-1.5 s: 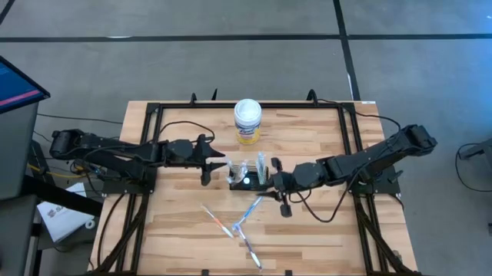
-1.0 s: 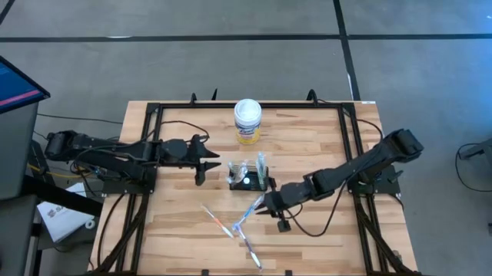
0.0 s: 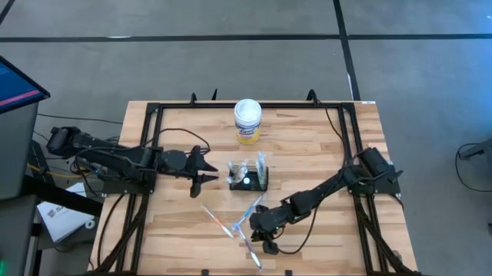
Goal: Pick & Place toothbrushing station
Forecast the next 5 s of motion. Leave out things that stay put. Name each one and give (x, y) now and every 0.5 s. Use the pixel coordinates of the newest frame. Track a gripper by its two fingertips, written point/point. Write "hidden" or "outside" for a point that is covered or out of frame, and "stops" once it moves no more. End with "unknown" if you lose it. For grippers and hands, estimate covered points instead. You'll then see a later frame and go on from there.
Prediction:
purple and white toothbrush: (249, 247) (249, 247) (249, 247) (248, 246) (247, 245) (248, 240) (250, 235) (251, 221) (258, 212) (270, 208) (281, 204)
orange and white toothbrush: (218, 221) (218, 221) (218, 221) (217, 221) (217, 221) (218, 229) stops
robot's right gripper: (252, 241)/(252, 239) (249, 242)/(248, 238) (248, 241)/(248, 234) (245, 244)/(245, 237) (242, 243)/(242, 237) (241, 239)/(241, 239) (241, 235)/(241, 235) (243, 216)/(243, 216) (246, 206)/(246, 206) (259, 204)/(259, 204) (277, 199)/(277, 199)

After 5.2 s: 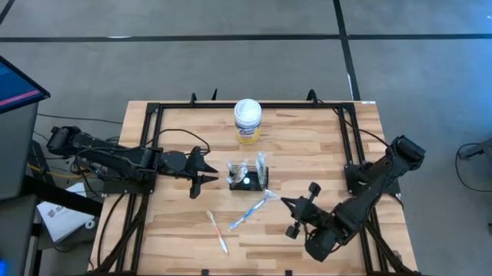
purple and white toothbrush: (286, 202) (281, 194) (276, 185) (271, 178) (269, 176) (267, 174) (263, 174) (258, 177) (259, 176) (260, 174) (263, 173)
robot's right gripper: (281, 198)/(281, 198) (288, 189)/(288, 189) (272, 191)/(272, 191) (263, 174)/(263, 174) (263, 170)/(263, 170) (260, 169)/(260, 169) (258, 170)/(258, 170) (251, 173)/(251, 173) (255, 173)/(255, 173) (256, 171)/(256, 171) (266, 166)/(266, 166)

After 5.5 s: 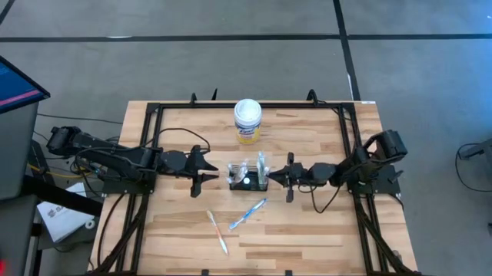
robot's right gripper: (267, 175)/(267, 175) (267, 177)/(267, 177) (267, 178)/(267, 175) (268, 177)/(269, 170) (270, 194)/(270, 189) (260, 211)/(260, 206) (249, 219)/(248, 214) (243, 219)/(242, 215) (242, 219)/(242, 215) (240, 223)/(240, 219) (240, 223)/(239, 218)

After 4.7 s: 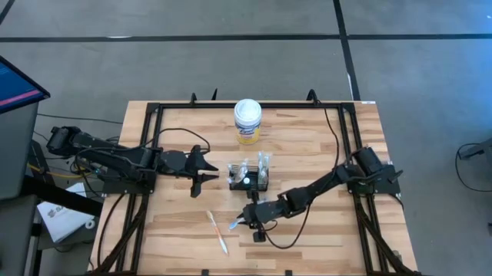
blue and white toothbrush: (248, 214) (248, 214) (248, 214) (248, 214) (249, 216) (251, 219) (251, 215) (251, 211) (244, 205) (235, 194) (231, 182)
robot's right gripper: (238, 222)/(238, 218) (239, 223)/(239, 218) (239, 224)/(238, 217) (235, 226)/(234, 219) (240, 225)/(239, 218) (240, 224)/(240, 223) (235, 222)/(235, 222) (239, 213)/(239, 213) (233, 207)/(233, 207) (223, 193)/(223, 193) (220, 181)/(220, 181)

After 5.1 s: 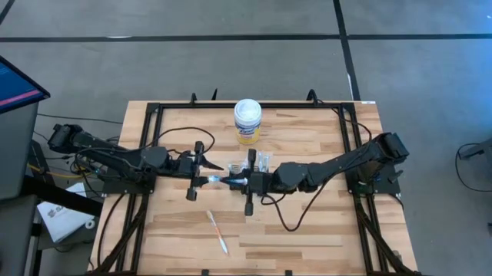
blue and white toothbrush: (231, 180) (231, 173) (229, 170) (228, 168) (226, 165) (224, 162) (221, 153) (222, 144) (230, 152) (231, 158) (228, 161)
robot's left gripper: (224, 170)/(223, 177) (221, 165)/(220, 173) (224, 164)/(223, 172) (226, 164)/(225, 172) (227, 163)/(226, 165) (228, 162)/(228, 163) (223, 153)/(223, 154) (226, 142)/(227, 143) (234, 150)/(234, 151) (236, 159)/(236, 160) (231, 161)/(231, 162)
robot's right gripper: (220, 179)/(220, 179) (219, 169)/(219, 169) (218, 165)/(218, 165) (218, 165)/(218, 165) (218, 164)/(218, 164) (220, 160)/(220, 160) (230, 162)/(231, 158) (233, 177)/(233, 173) (235, 183)/(236, 179) stops

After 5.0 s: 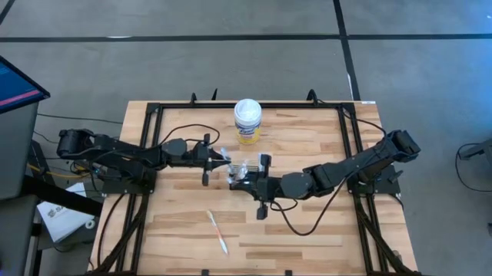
robot's left gripper: (231, 161)/(231, 162) (235, 165)/(235, 166) (235, 166)/(235, 168) (233, 162)/(234, 168) (222, 160)/(222, 169) (213, 181)/(211, 189) (208, 198)/(205, 205) (205, 204)/(202, 210) (207, 203)/(204, 210) (207, 205)/(204, 212) (212, 208)/(209, 215)

